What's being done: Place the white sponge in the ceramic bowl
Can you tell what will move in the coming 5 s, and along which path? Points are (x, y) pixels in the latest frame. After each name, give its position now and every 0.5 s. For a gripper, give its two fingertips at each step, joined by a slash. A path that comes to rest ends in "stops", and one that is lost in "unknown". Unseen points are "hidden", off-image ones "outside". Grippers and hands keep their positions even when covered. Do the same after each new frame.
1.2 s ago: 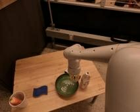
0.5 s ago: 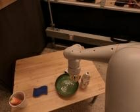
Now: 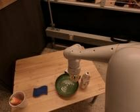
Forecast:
robot's right gripper: (73, 80)/(75, 80) (73, 80)/(75, 80) (73, 80)/(75, 79) (62, 78)/(63, 77) (59, 78)/(60, 77) (55, 78)/(56, 77) (47, 83)/(48, 81) (43, 92)/(43, 79) (42, 94)/(41, 77) (43, 90)/(43, 75) (42, 93)/(42, 78)

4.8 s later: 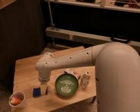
blue sponge: (40, 91) (40, 91) (40, 91) (40, 91) (40, 91) (40, 91) (40, 91) (40, 92) (39, 90) (39, 81) (50, 81)
robot's right gripper: (42, 92)/(42, 77) (41, 94)/(41, 78) (41, 94)/(41, 78) (38, 92)/(36, 77) (37, 93)/(34, 79) (40, 96)/(36, 81) (40, 98)/(37, 84) (39, 95)/(38, 88) (38, 90)/(37, 89) (37, 79)/(37, 79) (49, 78)/(48, 77)

